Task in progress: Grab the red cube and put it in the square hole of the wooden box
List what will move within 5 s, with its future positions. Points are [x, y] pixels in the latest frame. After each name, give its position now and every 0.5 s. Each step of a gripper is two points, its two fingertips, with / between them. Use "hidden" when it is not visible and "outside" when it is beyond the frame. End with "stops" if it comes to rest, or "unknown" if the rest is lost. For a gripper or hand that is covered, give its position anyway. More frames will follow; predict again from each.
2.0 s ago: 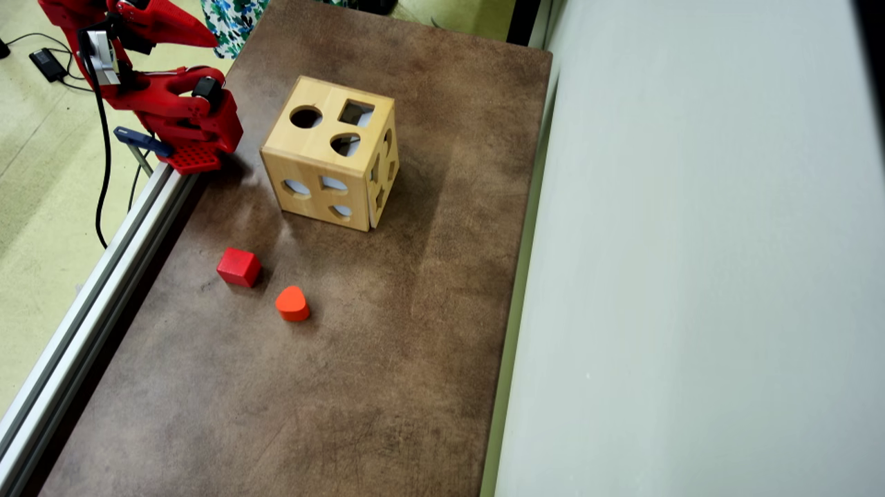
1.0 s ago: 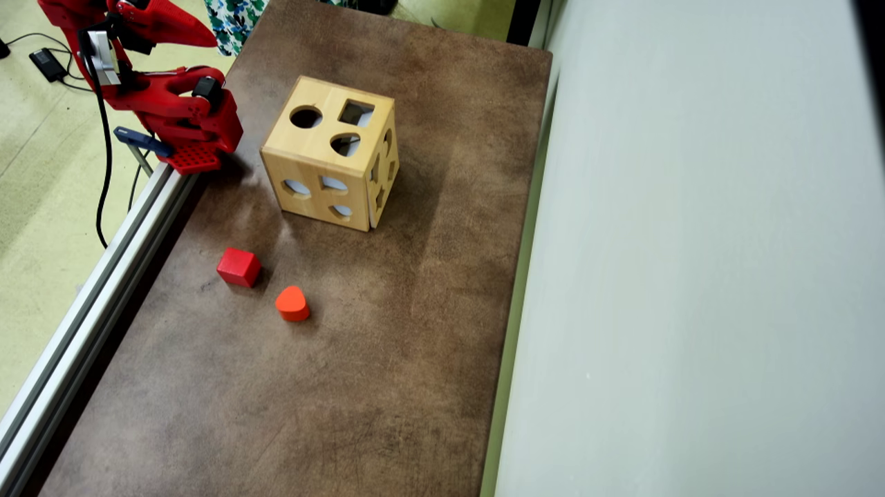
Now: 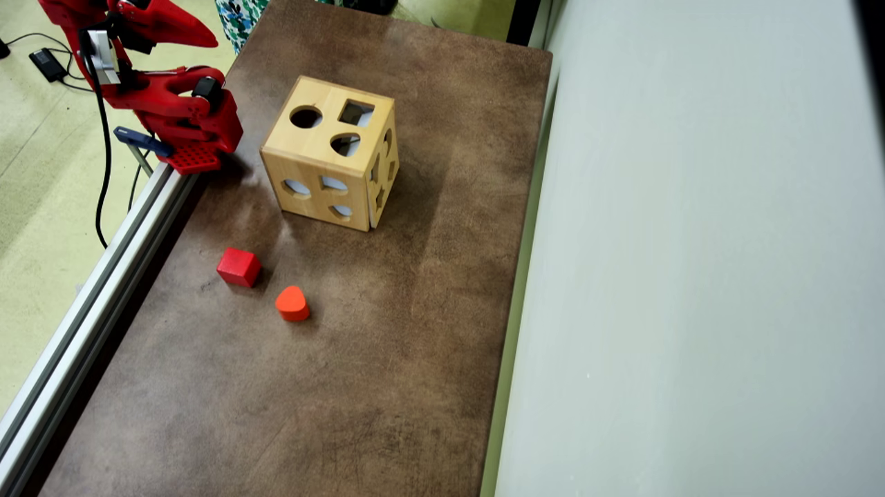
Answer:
gripper: [231, 42]/[230, 43] [281, 72]/[280, 73] [230, 176]/[229, 177] [247, 228]/[247, 229] [245, 236]/[245, 237] [234, 262]/[233, 263] [236, 248]/[236, 249] [240, 260]/[240, 261] [241, 257]/[240, 258] [241, 246]/[234, 256] [237, 234]/[216, 265]

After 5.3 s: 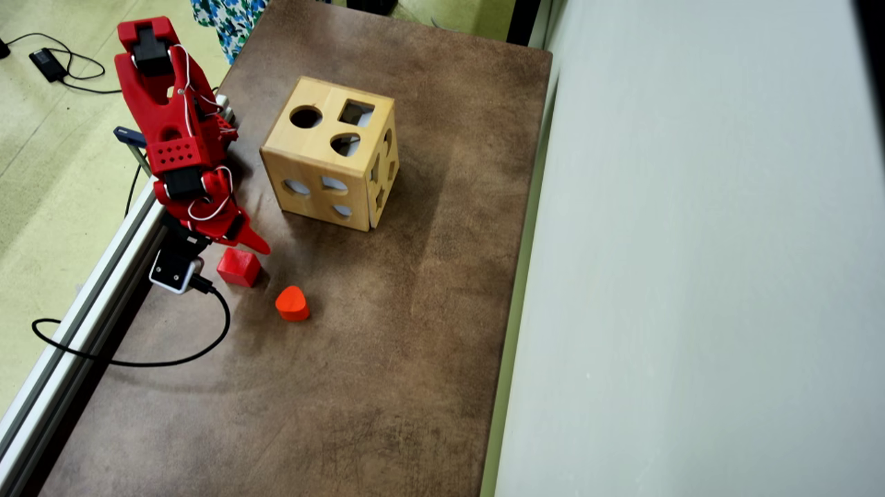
red cube: [238, 268] [238, 268] [238, 268] [239, 268] [240, 269] [242, 252] [246, 209] [250, 166] [276, 140] [317, 126] [340, 112]
gripper: [232, 230]/[210, 261] [237, 241]/[216, 271] [240, 246]/[219, 275] [240, 246]/[219, 275] [241, 251]/[220, 281] [241, 253]/[230, 270] [221, 209]/[208, 226] [236, 166]/[221, 180] [305, 127]/[294, 143] [325, 122]/[313, 137] [353, 103]/[341, 118]

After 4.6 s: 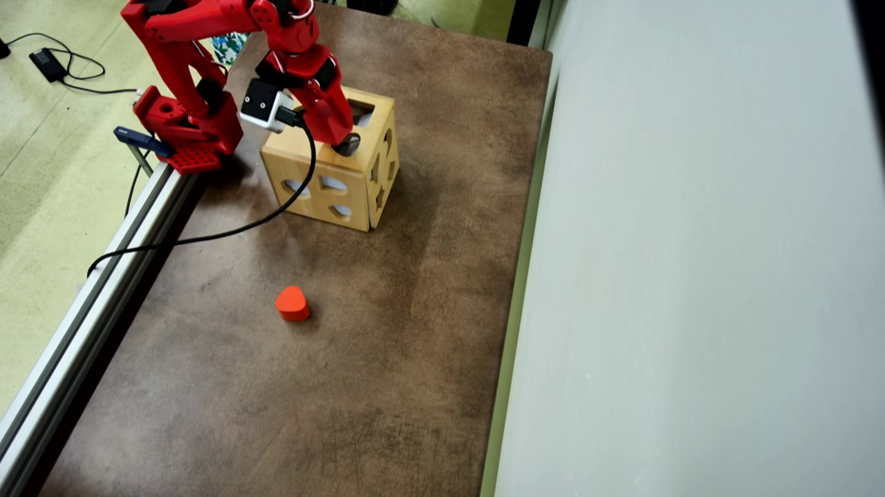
red cube: [325, 123] [344, 109] [355, 102] [353, 105] hidden hidden hidden hidden hidden hidden hidden
gripper: [330, 119]/[317, 134] [355, 100]/[344, 115] [352, 96]/[342, 110] [349, 96]/[340, 110] [348, 96]/[339, 110] [345, 99]/[332, 119] [323, 43]/[311, 70] outside/[204, 28] [211, 26]/[196, 53] [225, 48]/[217, 59] [223, 47]/[222, 48]

